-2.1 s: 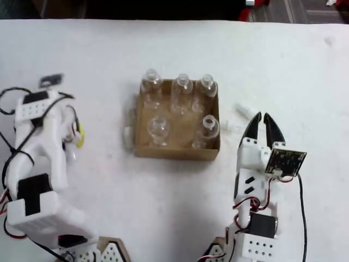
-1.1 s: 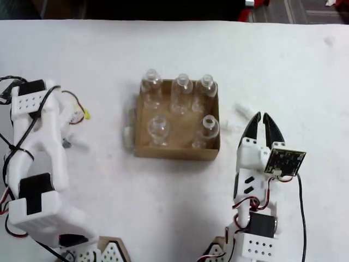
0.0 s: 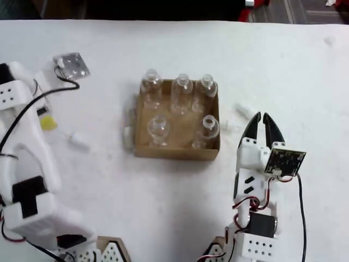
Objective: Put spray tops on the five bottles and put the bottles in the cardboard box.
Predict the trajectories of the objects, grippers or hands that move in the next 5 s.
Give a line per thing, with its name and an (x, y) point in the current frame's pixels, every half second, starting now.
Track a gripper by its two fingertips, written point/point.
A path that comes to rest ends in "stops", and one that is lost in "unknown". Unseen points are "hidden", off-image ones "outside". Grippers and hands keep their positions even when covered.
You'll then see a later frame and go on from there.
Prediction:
white spray top: (76, 140) hidden hidden hidden hidden hidden hidden (98, 68) (98, 38) (121, 3) (129, 3)
left gripper: (44, 119)/(55, 128) (58, 127)/(66, 138) (72, 134)/(77, 148) (83, 141)/(87, 156) (83, 145)/(87, 156) (81, 124)/(86, 132) (95, 100)/(103, 107) (96, 72)/(112, 77) (91, 31)/(114, 32) (116, 0)/(133, 0) (124, 0)/(140, 0)
right gripper: (260, 112)/(265, 112) (258, 112)/(263, 113) (255, 112)/(260, 113) stops

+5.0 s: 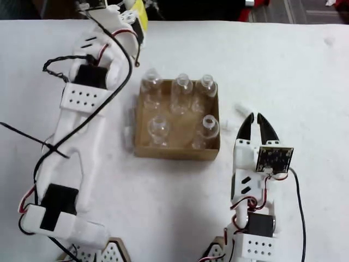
white spray top: (129, 3) (129, 3) (129, 3) (137, 22) (141, 36) (152, 50) (153, 58) (151, 58) (153, 68) (154, 71) (154, 71)
left gripper: (124, 0)/(140, 0) (124, 0)/(140, 0) (124, 0)/(140, 0) (131, 21)/(148, 20) (135, 35)/(151, 34) (146, 49)/(162, 48) (147, 54)/(162, 55) (145, 55)/(160, 54) (140, 60)/(167, 61) (109, 55)/(138, 55) (84, 71)/(108, 69)

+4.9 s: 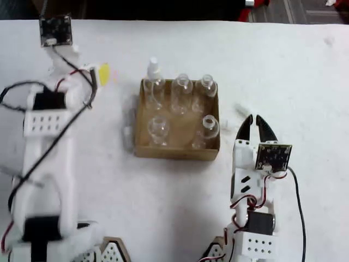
white spray top: (129, 135) (129, 135) (129, 135) (123, 138) (112, 142) (100, 149) (91, 156) hidden hidden hidden hidden
left gripper: (83, 65)/(107, 64) (87, 91)/(112, 91) (92, 116)/(116, 118) (93, 129)/(114, 130) (92, 132)/(108, 132) (81, 132)/(94, 133) (65, 127)/(77, 129) (70, 137)/(77, 145) (74, 148)/(76, 161) (83, 154)/(83, 171) (96, 152)/(96, 170)

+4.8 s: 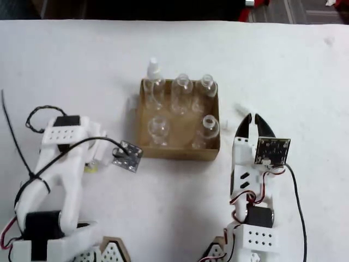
white spray top: hidden hidden hidden hidden hidden (148, 82) (161, 50) (174, 21) (177, 17) (176, 12) (175, 7)
left gripper: (94, 153)/(94, 171) (100, 150)/(100, 168) (103, 155)/(102, 167) (102, 158)/(101, 167) (118, 127)/(123, 135) (139, 86)/(151, 94) (157, 43)/(173, 48) (169, 18)/(184, 20) (171, 15)/(186, 15) (170, 10)/(186, 10) (170, 5)/(185, 4)

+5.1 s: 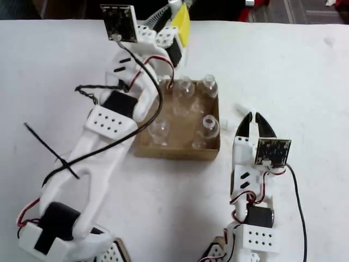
white spray top: (175, 6) (176, 15) (178, 24) (180, 35) (184, 54) (185, 64) (185, 69) (185, 77) (187, 80) (188, 82) (189, 84)
left gripper: (170, 4)/(185, 3) (171, 13)/(186, 13) (173, 22)/(188, 22) (175, 33)/(189, 34) (179, 49)/(192, 51) (181, 57)/(194, 60) (181, 62)/(193, 65) (180, 71)/(199, 75) (176, 67)/(207, 75) (82, 39)/(120, 34) (100, 72)/(128, 70)

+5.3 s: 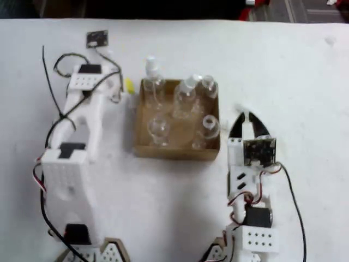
white spray top: (133, 107) (131, 108) (114, 113) (111, 112) (109, 111) (103, 105) (97, 96) hidden (110, 90) (140, 81) (158, 75)
left gripper: (111, 91)/(133, 92) (113, 99)/(136, 97) (97, 108)/(120, 100) (98, 102)/(117, 98) (99, 97)/(115, 95) (97, 90)/(110, 88) (93, 87)/(107, 86) (97, 89)/(112, 91) (104, 81)/(123, 85) (138, 68)/(154, 73) (158, 60)/(172, 67)

